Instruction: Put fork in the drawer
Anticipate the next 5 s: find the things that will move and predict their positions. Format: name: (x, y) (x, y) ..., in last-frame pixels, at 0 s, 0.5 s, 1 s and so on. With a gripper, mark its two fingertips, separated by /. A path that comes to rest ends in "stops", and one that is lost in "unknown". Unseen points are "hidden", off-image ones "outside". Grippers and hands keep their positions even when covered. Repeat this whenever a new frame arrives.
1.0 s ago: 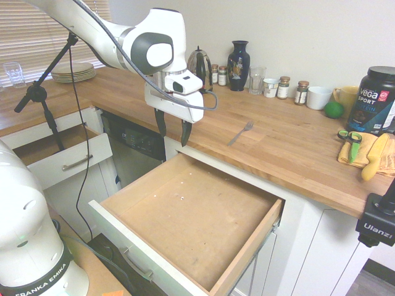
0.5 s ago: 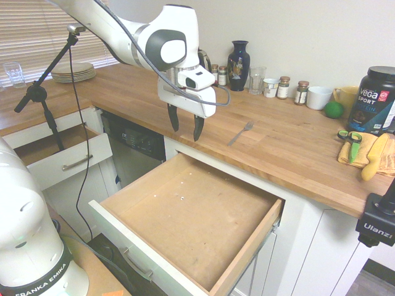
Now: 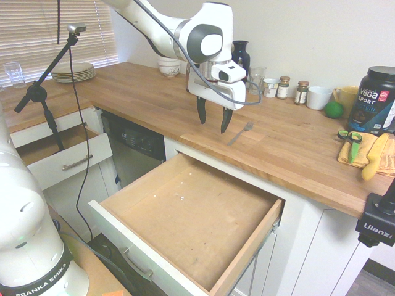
silver fork: (241, 133) (241, 133) (241, 133) (241, 133) (241, 133) (241, 133) (241, 132) (240, 130) (239, 127) (237, 123) (234, 119)
gripper: (223, 131)/(205, 122) (241, 128)/(223, 120) (248, 131)/(231, 123) (248, 133)/(231, 126) (252, 133)/(235, 125) (254, 132)/(237, 125) (249, 133)/(238, 128) (243, 130)/(240, 129) (242, 129)/(242, 129) (242, 122)/(242, 122) (239, 117)/(239, 117)

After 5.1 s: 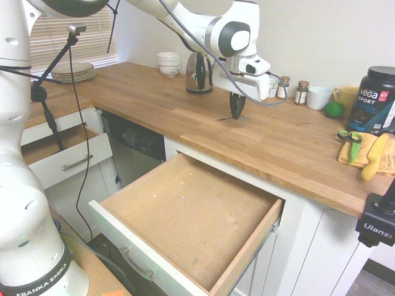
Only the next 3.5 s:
silver fork: (233, 118) (212, 131) (183, 158) (183, 180) (187, 206) (187, 215) stops
gripper: (237, 117)/(237, 117) (217, 131)/(217, 131) (190, 155)/(190, 155) (190, 179)/(190, 179) (190, 205)/(190, 205) (191, 210)/(191, 210) (193, 209)/(193, 209) (196, 209)/(191, 206)

